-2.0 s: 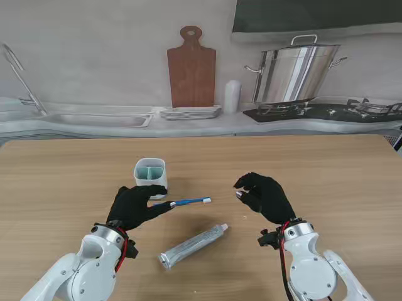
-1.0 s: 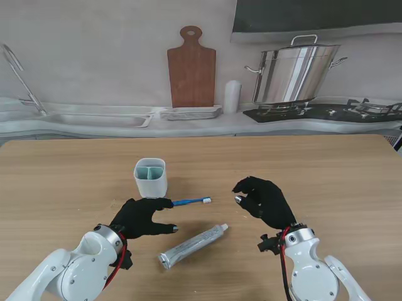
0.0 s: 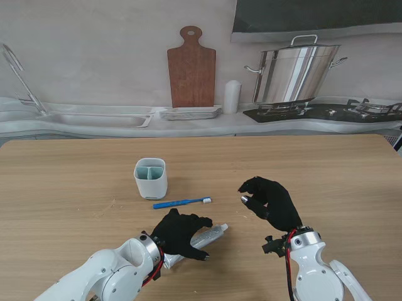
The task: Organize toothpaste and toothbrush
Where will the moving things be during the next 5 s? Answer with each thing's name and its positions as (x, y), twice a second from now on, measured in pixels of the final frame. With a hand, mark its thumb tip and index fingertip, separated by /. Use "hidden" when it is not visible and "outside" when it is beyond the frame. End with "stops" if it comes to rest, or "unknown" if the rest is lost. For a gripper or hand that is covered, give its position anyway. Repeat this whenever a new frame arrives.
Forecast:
silver toothpaste tube: (192, 246) (192, 246) (193, 247) (193, 247) (193, 245) (193, 245) (195, 243) (193, 243) (182, 240) (178, 226) (177, 208)
left robot hand: (209, 258)/(211, 224) (214, 260)/(216, 226) (218, 256)/(219, 226) (215, 248)/(221, 221) (212, 242)/(222, 220) (216, 243)/(223, 222) (220, 241)/(227, 226) (216, 244)/(225, 228) (202, 240)/(212, 224) (196, 221)/(201, 202) (189, 202)/(193, 184)
right robot hand: (242, 198)/(239, 191) (245, 197)/(242, 190) (247, 196)/(244, 189) (248, 196)/(245, 189) (248, 196)/(245, 189) (249, 196)/(245, 189) (249, 194)/(246, 187) (251, 192)/(247, 186) (251, 192)/(247, 186) (249, 193)/(246, 186) (247, 194)/(244, 187)

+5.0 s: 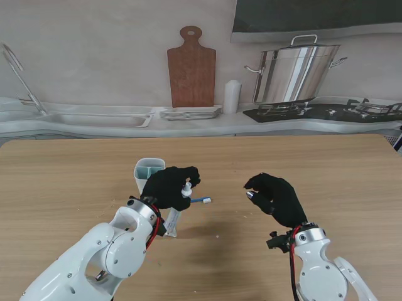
silver toothpaste tube: (177, 208) (171, 187) (161, 154) (153, 136) (153, 137) (152, 143) (152, 154) (150, 163) (149, 166) (148, 166) (146, 167)
left robot hand: (189, 202)/(193, 184) (181, 180)/(182, 162) (170, 145)/(170, 130) (159, 126)/(159, 112) (158, 126)/(158, 113) (156, 132)/(156, 119) (155, 142)/(154, 129) (151, 152)/(148, 140) (150, 155)/(146, 144) (150, 158)/(147, 147) (148, 161)/(145, 149)
right robot hand: (247, 194)/(244, 187) (247, 194)/(244, 187) (243, 194)/(240, 187) (237, 203)/(229, 181) (237, 204)/(228, 181) (236, 203)/(228, 181) (236, 204)/(227, 181) stops

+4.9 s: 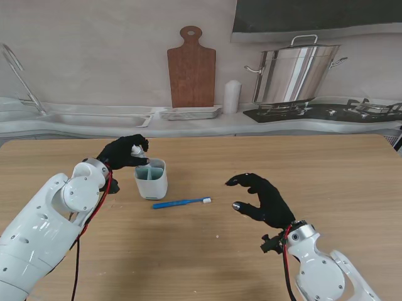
left robot hand: (149, 161)/(146, 150) (144, 163)/(143, 144) (145, 160)/(145, 132) (154, 155)/(152, 118) (168, 164)/(168, 124) (176, 187)/(184, 157) (176, 211)/(187, 190) (177, 217)/(188, 198) stops

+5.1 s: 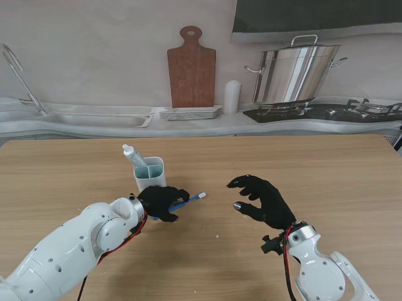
blue toothbrush: (179, 206) (179, 206) (180, 210) (180, 212) (180, 214) (179, 217) (177, 215) (174, 203) (168, 183) (161, 170) (156, 164)
left robot hand: (177, 218)/(187, 200) (176, 218)/(183, 200) (173, 218)/(184, 205) (177, 219)/(185, 207) (179, 219)/(187, 210) (177, 222)/(185, 213) (174, 222)/(182, 212) (173, 212)/(179, 199) (165, 193)/(170, 180) (159, 178)/(162, 165) (156, 169)/(158, 157)

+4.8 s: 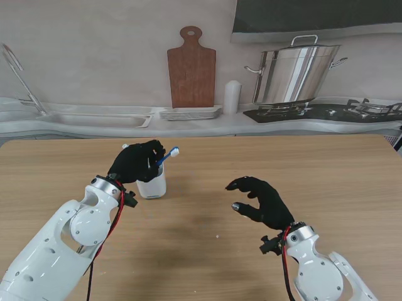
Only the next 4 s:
blue toothbrush: (156, 165) (155, 162) (154, 164) (153, 167) (150, 168) (148, 171) (147, 174) stops
left robot hand: (156, 171)/(159, 158) (155, 166)/(157, 155) (155, 168)/(156, 157) (152, 171)/(154, 160) (150, 172)/(151, 161) (150, 169)/(150, 157) (150, 167)/(151, 153) (164, 174)/(164, 156) (181, 187)/(181, 168)

